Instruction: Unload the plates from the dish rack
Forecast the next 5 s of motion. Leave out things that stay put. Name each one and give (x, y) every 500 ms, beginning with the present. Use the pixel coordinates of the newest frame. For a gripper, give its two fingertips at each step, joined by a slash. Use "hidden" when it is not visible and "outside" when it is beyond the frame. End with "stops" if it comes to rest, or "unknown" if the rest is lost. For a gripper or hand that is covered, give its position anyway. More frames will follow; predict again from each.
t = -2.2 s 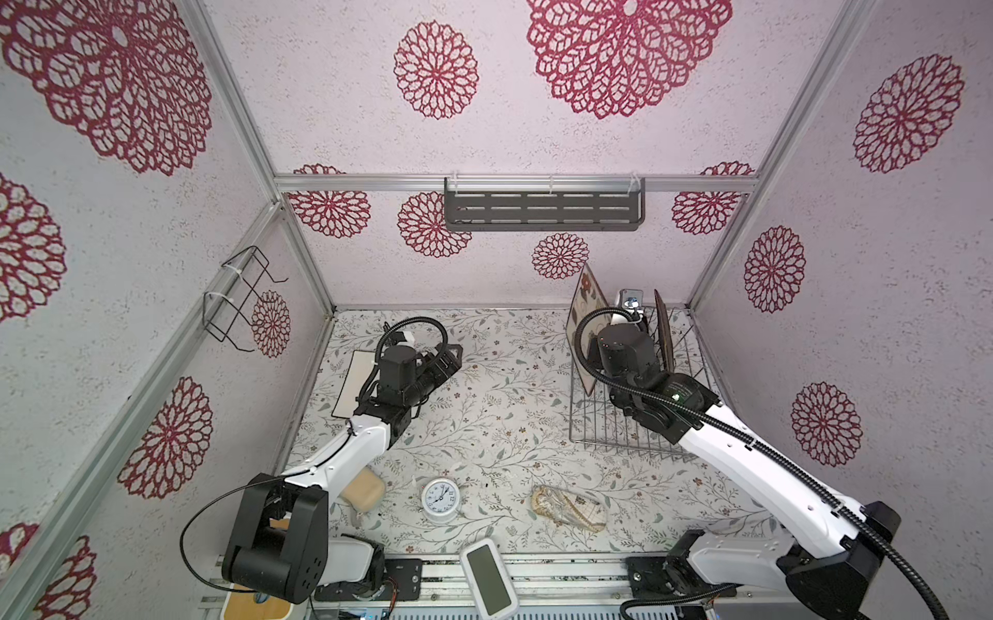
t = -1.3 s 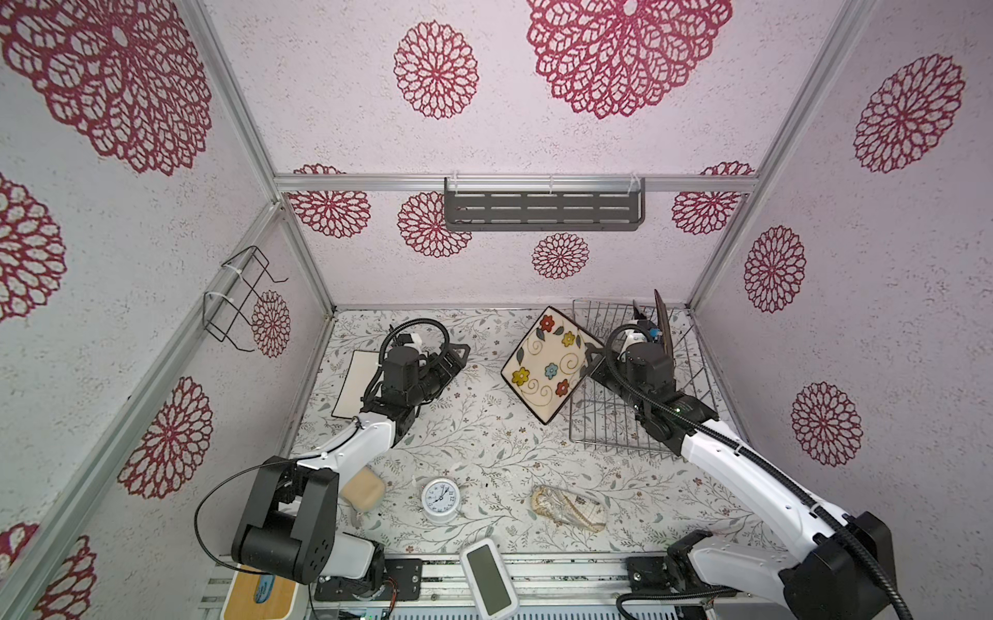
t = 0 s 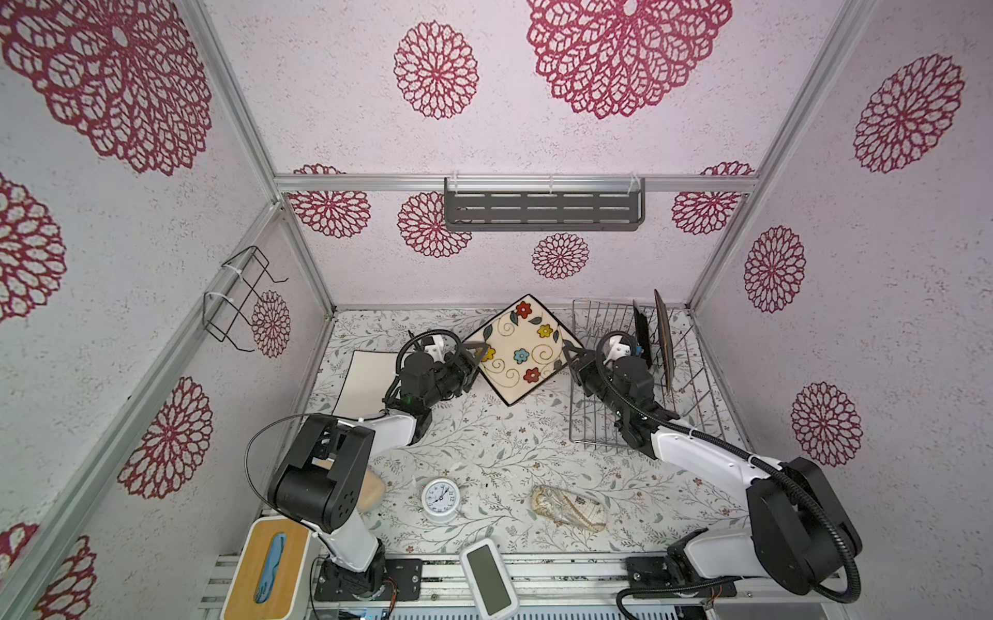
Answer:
square floral plate: (521, 349) (519, 346) (516, 343) (515, 340) (514, 338) (502, 341) (478, 344) (454, 345) (428, 352) (407, 369) (386, 367)
robot's left gripper: (482, 364)/(488, 346) (491, 359)/(495, 346) (493, 356)/(494, 347) (494, 351)/(494, 347) (493, 350)/(493, 346) (481, 349)/(482, 346) (452, 357)/(453, 353) (430, 359)/(430, 354) (410, 366)/(410, 361) (393, 385)/(392, 381) (373, 387)/(372, 382)
robot's right gripper: (565, 347)/(566, 350) (563, 339)/(564, 341) (561, 337)/(561, 339) (561, 339)/(562, 341) (562, 330)/(563, 339) (566, 325)/(566, 340) (579, 314)/(576, 328) (577, 319)/(575, 333) (568, 332)/(568, 346) (546, 334)/(547, 348) (523, 338)/(526, 352)

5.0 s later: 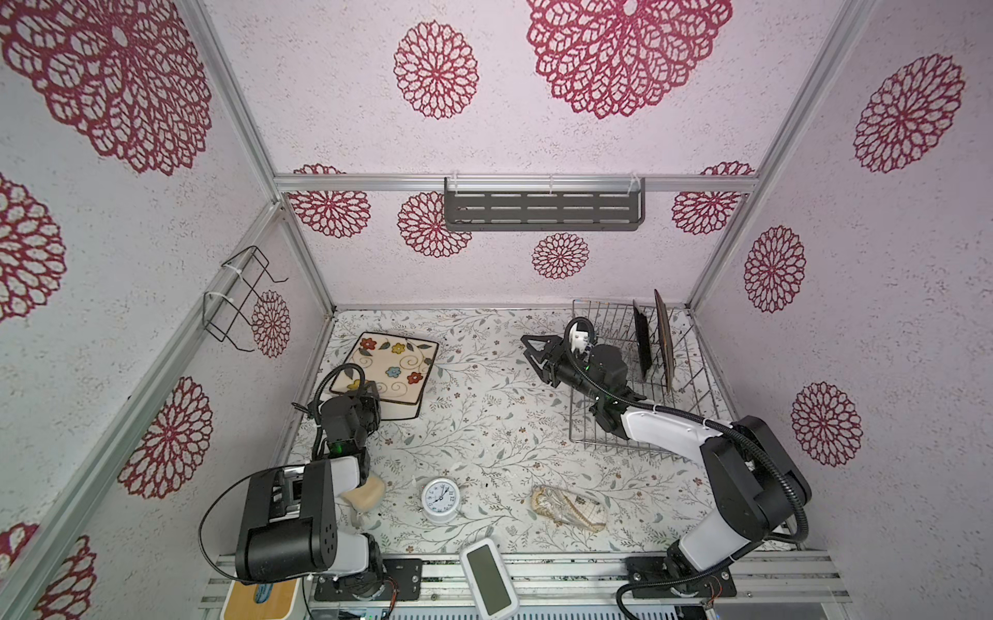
square floral plate: (386, 367) (379, 371) (377, 373) (378, 379) (379, 380) (379, 379) (379, 379) (379, 383) stops
robot's left gripper: (373, 387)/(372, 382) (364, 390)/(364, 386) (364, 392)/(363, 388) (366, 399)/(365, 395) (365, 399)/(364, 394) (365, 398)/(364, 394) (364, 396)/(363, 387) (364, 402)/(362, 379) (366, 412)/(367, 381) stops
robot's right gripper: (523, 338)/(526, 352) (513, 342)/(516, 355) (507, 344)/(511, 358) stops

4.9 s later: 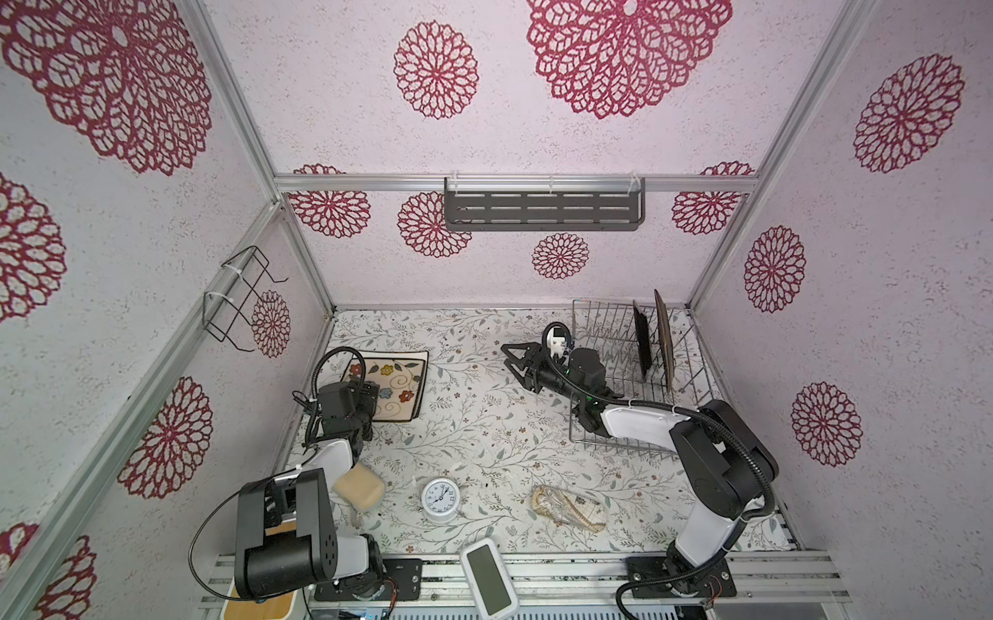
robot's left gripper: (367, 418)/(372, 383) (367, 418)/(373, 383) (372, 415)/(380, 381) (372, 417)/(381, 382) (371, 419)/(382, 383) (369, 404)/(384, 370) (385, 374)/(407, 345) (401, 377)/(424, 350) (407, 376)/(429, 349) stops
robot's right gripper: (502, 347)/(505, 361) (502, 347)/(505, 360) (503, 346)/(505, 360) (503, 346)/(505, 360) (503, 346)/(505, 360) (504, 348)/(508, 361) (520, 351)/(535, 359) (570, 342)/(600, 345) (637, 343)/(671, 347) (659, 350)/(692, 355) (663, 350)/(688, 352)

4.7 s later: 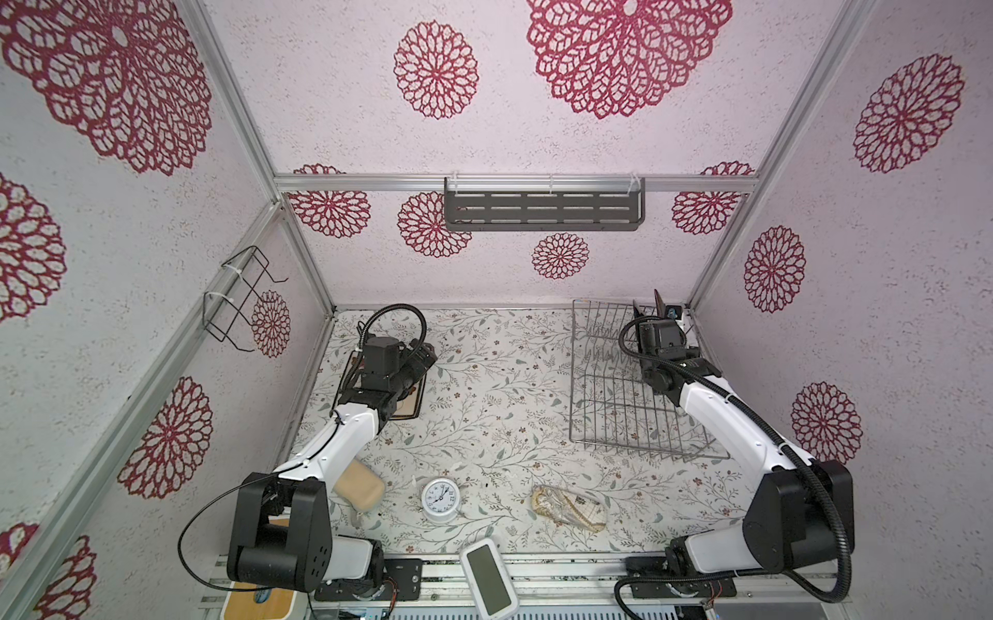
robot's right gripper: (660, 354)/(690, 357) (664, 346)/(687, 349) (661, 343)/(677, 345) (665, 344)/(675, 345) (669, 344)/(675, 344) (669, 344)/(675, 344) (670, 343)/(676, 343) (671, 344)/(676, 344) (673, 341)/(679, 341) (675, 336)/(681, 336) (679, 330)/(686, 330)

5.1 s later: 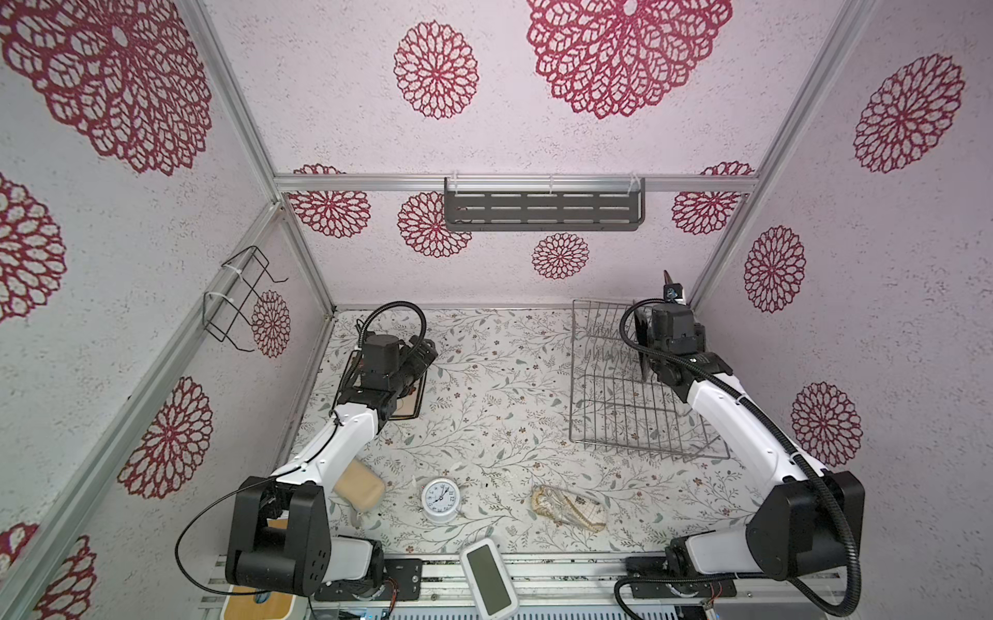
large dark square plate: (670, 322) (666, 309) (661, 296) (656, 282) (612, 284) (559, 307) (535, 329) (522, 341) (514, 337) (503, 336) (494, 338)
robot's left gripper: (411, 370)/(433, 343) (421, 370)/(442, 343) (424, 365)/(445, 339) (423, 365)/(444, 338) (421, 362)/(442, 335) (419, 361)/(440, 335) (422, 370)/(442, 343) (431, 364)/(447, 337) (435, 363)/(450, 336) (444, 361)/(456, 338) (454, 359)/(462, 343)
robot's right gripper: (678, 329)/(685, 328) (680, 313)/(687, 313) (694, 296)/(702, 297) (664, 288)/(672, 288) (621, 286)/(629, 285) (575, 302)/(583, 302) (546, 327)/(551, 327) (546, 344)/(550, 346) (549, 334)/(550, 337) (532, 344)/(533, 347) (527, 341)/(528, 344)

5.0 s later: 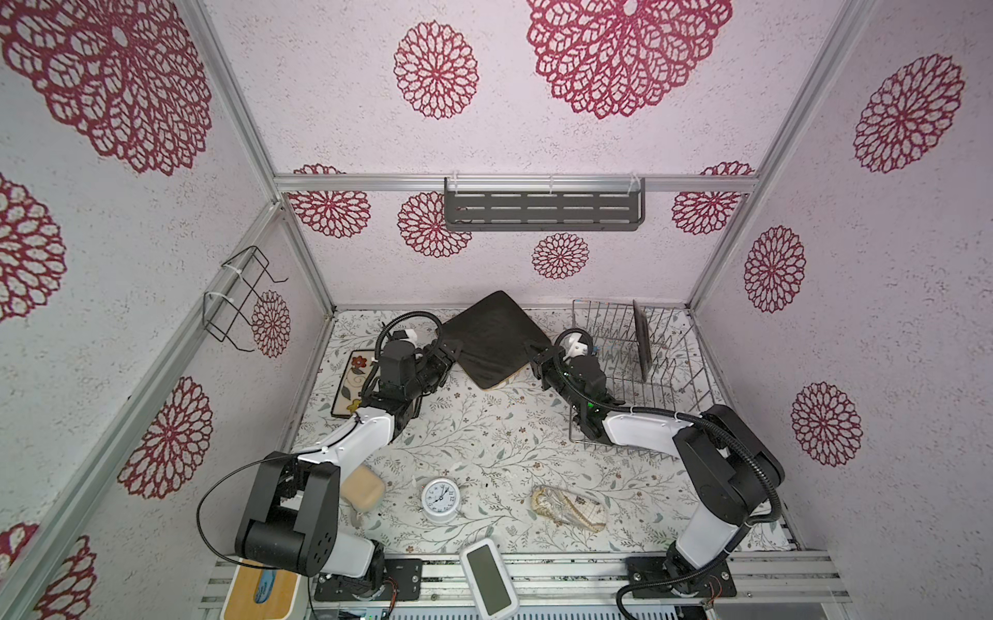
large dark square plate: (493, 338) (492, 337) (492, 336) (490, 335) (487, 336) (477, 338) (442, 344) (423, 349) (411, 358) (395, 366) (379, 374)
robot's left gripper: (454, 358)/(462, 343) (461, 354)/(466, 344) (463, 350)/(466, 345) (464, 348)/(465, 344) (462, 347)/(463, 344) (449, 345)/(450, 341) (410, 353)/(411, 350) (401, 365)/(401, 362) (391, 378)/(392, 374) (378, 388)/(378, 383) (362, 394)/(362, 390)
robot's right gripper: (527, 341)/(527, 344) (526, 340)/(526, 344) (524, 339)/(525, 343) (523, 334)/(524, 342) (526, 327)/(525, 345) (541, 322)/(538, 342) (550, 313)/(548, 333) (548, 317)/(549, 335) (540, 324)/(542, 343) (517, 330)/(520, 349) (499, 337)/(503, 355)

